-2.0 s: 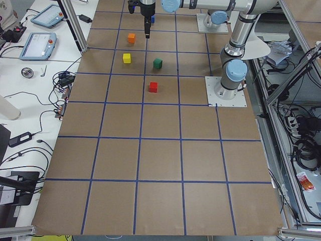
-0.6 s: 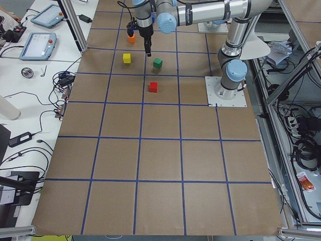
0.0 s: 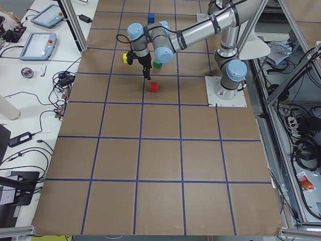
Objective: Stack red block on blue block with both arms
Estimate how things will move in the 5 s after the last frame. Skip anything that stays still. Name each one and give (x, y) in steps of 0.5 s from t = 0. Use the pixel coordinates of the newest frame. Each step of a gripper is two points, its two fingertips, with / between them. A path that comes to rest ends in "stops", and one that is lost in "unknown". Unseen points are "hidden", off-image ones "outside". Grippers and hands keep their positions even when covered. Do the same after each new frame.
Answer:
red block: (153, 87) (153, 87) (153, 87) (151, 79) (147, 68) (146, 56) (145, 44) (144, 47) stops
robot's left gripper: (150, 77)/(151, 67) (151, 90)/(153, 80) (153, 94)/(155, 84) (151, 90)/(153, 84) (147, 70)/(148, 65) (145, 51)/(146, 46) (146, 49)/(146, 44) (145, 51)/(145, 46) (143, 48)/(143, 40) (142, 40)/(145, 31) (147, 37)/(151, 27)
robot's right gripper: outside outside outside outside outside outside outside outside outside outside (159, 0)/outside

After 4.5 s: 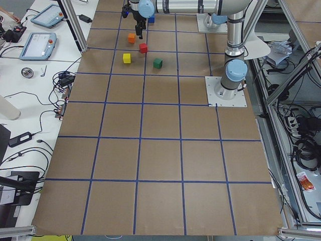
robot's left gripper: (142, 40)/(145, 31) (147, 37)/(151, 27) (145, 40)/(148, 31) (148, 43)/(148, 33) stops
robot's right gripper: outside (158, 1)/outside (150, 17)/(149, 11) (148, 29)/(147, 23) (147, 39)/(145, 32) (146, 46)/(145, 40) (144, 49)/(143, 43) (144, 51)/(143, 45) (144, 51)/(143, 47) (146, 39)/(146, 36) (148, 22)/(149, 18)

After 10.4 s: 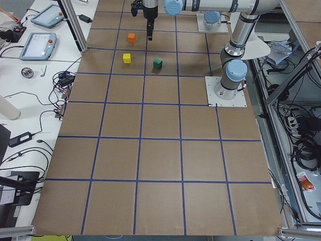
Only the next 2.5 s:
robot's right gripper: (152, 15)/(152, 12) (153, 16)/(153, 12) (152, 14)/(152, 9) (151, 8)/(152, 4) outside outside

